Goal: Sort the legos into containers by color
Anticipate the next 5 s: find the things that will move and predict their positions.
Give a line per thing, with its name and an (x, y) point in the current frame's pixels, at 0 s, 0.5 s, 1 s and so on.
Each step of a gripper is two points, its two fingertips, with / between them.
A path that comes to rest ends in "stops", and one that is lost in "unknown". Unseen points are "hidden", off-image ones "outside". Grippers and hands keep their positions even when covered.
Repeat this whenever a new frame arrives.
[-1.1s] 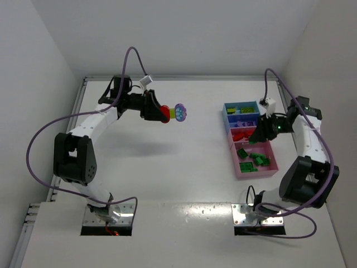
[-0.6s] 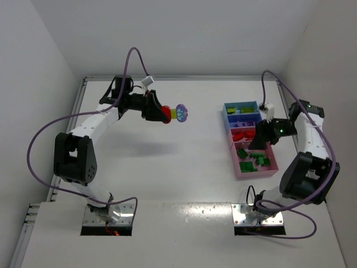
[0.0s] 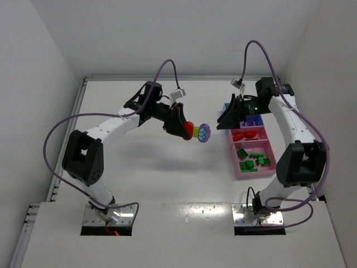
red rounded lego piece: (188, 131) (192, 130) (189, 121) (199, 114) (237, 130) (239, 131) (244, 135) stops
lime green lego brick: (196, 132) (203, 134) (217, 130) (248, 123) (274, 130) (272, 129) (267, 127) (219, 126) (211, 130) (209, 133) (203, 132)
purple flower lego piece: (204, 133) (211, 136) (223, 133) (252, 128) (277, 137) (275, 136) (271, 133) (225, 130) (218, 133) (215, 136) (223, 132)
robot's left gripper: (192, 134)/(190, 137) (198, 135)/(196, 138) (184, 122)/(183, 124) (200, 111)/(202, 114) (236, 131)/(238, 134) (239, 132)/(241, 135) (235, 127)/(241, 136) (198, 109)/(199, 118) (205, 129)/(202, 137) (210, 132)/(208, 138) (211, 134)/(210, 137)
robot's right gripper: (217, 127)/(217, 122) (208, 136)/(207, 132) (219, 134)/(220, 131) (258, 127)/(261, 125) (274, 137)/(278, 136) (272, 136)/(277, 135) (268, 132)/(271, 132) (225, 131)/(225, 128) (217, 134)/(216, 131) (215, 138)/(214, 134) (214, 138)/(214, 135)

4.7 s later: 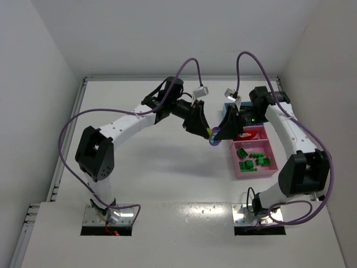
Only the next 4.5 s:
lime green lego brick: (209, 133) (199, 132) (192, 129) (191, 123) (195, 117) (217, 108) (230, 101) hidden hidden hidden
purple flower lego piece: (215, 136) (229, 129) (242, 120) (249, 115) (247, 122) stops
robot's left gripper: (211, 133)/(210, 137) (208, 134)/(207, 137) (194, 128)/(194, 132) (191, 124)/(193, 128) (194, 119)/(196, 122) (218, 104)/(220, 106) (231, 100)/(235, 103) (232, 99)/(240, 106) (218, 92)/(231, 101) (146, 91)/(163, 100)
robot's right gripper: (214, 138)/(213, 135) (220, 136)/(220, 133) (242, 121)/(246, 120) (248, 113)/(253, 111) (243, 116)/(258, 113) (248, 109)/(265, 105) (256, 124)/(273, 122) (256, 124)/(273, 123) (251, 120)/(267, 118) (219, 121)/(231, 117)

